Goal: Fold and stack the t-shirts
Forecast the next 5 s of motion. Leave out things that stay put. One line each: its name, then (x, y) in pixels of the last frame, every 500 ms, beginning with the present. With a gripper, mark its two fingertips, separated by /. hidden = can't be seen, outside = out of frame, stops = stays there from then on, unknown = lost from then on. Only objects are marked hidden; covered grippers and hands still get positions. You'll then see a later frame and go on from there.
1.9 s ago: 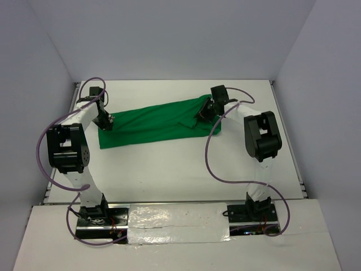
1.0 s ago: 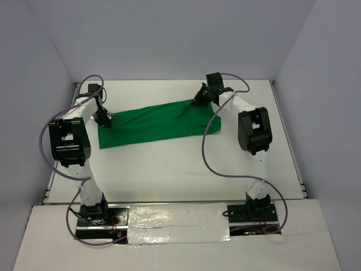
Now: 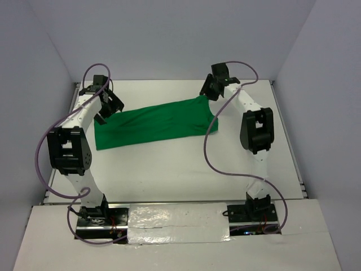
robot's left gripper: (106, 122)/(119, 111) (107, 124)/(121, 113) (108, 126)/(121, 115) (108, 126)/(121, 116) (108, 126)/(121, 116) (108, 128)/(121, 118) (109, 130)/(122, 119) (111, 132)/(124, 121) (108, 129)/(123, 119) (101, 127)/(115, 119) (111, 155)/(125, 145)
robot's right gripper: (200, 95)/(206, 98) (200, 105)/(207, 108) (198, 108)/(201, 109) (200, 108)/(200, 108) (198, 104)/(198, 104) (195, 97)/(198, 98) (202, 87)/(206, 88) (206, 127)/(206, 127) (208, 123)/(208, 123) (203, 127)/(208, 131) (187, 106)/(191, 111)

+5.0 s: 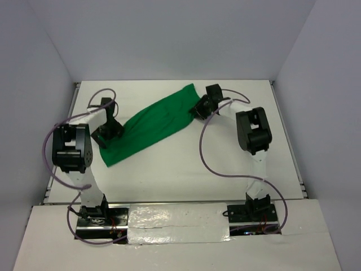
green t-shirt: (152, 125) (156, 135) (156, 135) (156, 135) (164, 136) (169, 137) (169, 137) (169, 137) (169, 137) (168, 137) (167, 129)
robot's left gripper: (106, 148)/(120, 138) (130, 144)/(145, 131) (144, 105)/(158, 97) (143, 106)/(155, 98) (148, 105)/(159, 97) (143, 102)/(156, 92) (140, 175)/(153, 166) (145, 191)/(153, 184) (149, 189)/(150, 189) (150, 191)/(150, 191) (154, 173)/(154, 173)
robot's right gripper: (190, 112)/(194, 117) (191, 106)/(199, 113) (169, 163)/(178, 166) (168, 164)/(168, 164) (188, 162)/(188, 162) (193, 160)/(203, 162) (195, 177)/(203, 180) (190, 180)/(198, 183) (190, 182)/(194, 184) (193, 183)/(193, 183) (191, 166)/(191, 166)

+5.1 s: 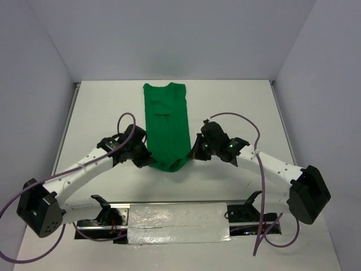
green t-shirt: (167, 126) (167, 120) (166, 117) (166, 117) (166, 117) (166, 117) (166, 117) (167, 118) (172, 132) (173, 135) (173, 131)
robot's left gripper: (154, 161)/(154, 161) (152, 132)/(152, 132) (151, 121)/(151, 121) (135, 122)/(148, 111) (137, 152)/(150, 141) (145, 157)/(153, 148) (149, 151)/(152, 148) (150, 148)/(150, 148) (151, 160)/(151, 160) (151, 154)/(151, 154) (152, 125)/(152, 125)
robot's right gripper: (188, 156)/(188, 156) (186, 128)/(186, 128) (181, 117)/(181, 117) (180, 114)/(191, 118) (188, 143)/(197, 148) (185, 144)/(191, 149) (185, 143)/(188, 146) (188, 145)/(188, 145) (195, 154)/(195, 154) (199, 152)/(199, 152) (195, 126)/(195, 126)

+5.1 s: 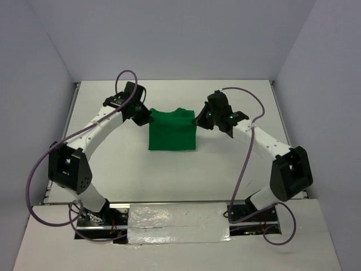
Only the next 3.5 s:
green t-shirt: (173, 130) (171, 124) stops
robot's left gripper: (152, 120)/(152, 120) (154, 109)/(156, 107) (142, 97)/(157, 88) (147, 110)/(160, 105) (158, 103)/(158, 103) (158, 98)/(158, 98) (134, 71)/(140, 68) (120, 121)/(132, 116)
robot's right gripper: (194, 122)/(194, 122) (184, 106)/(188, 108) (191, 102)/(199, 106) (191, 110)/(195, 111) (188, 111)/(188, 111) (191, 105)/(193, 106) (219, 83)/(232, 88) (227, 123)/(240, 128)

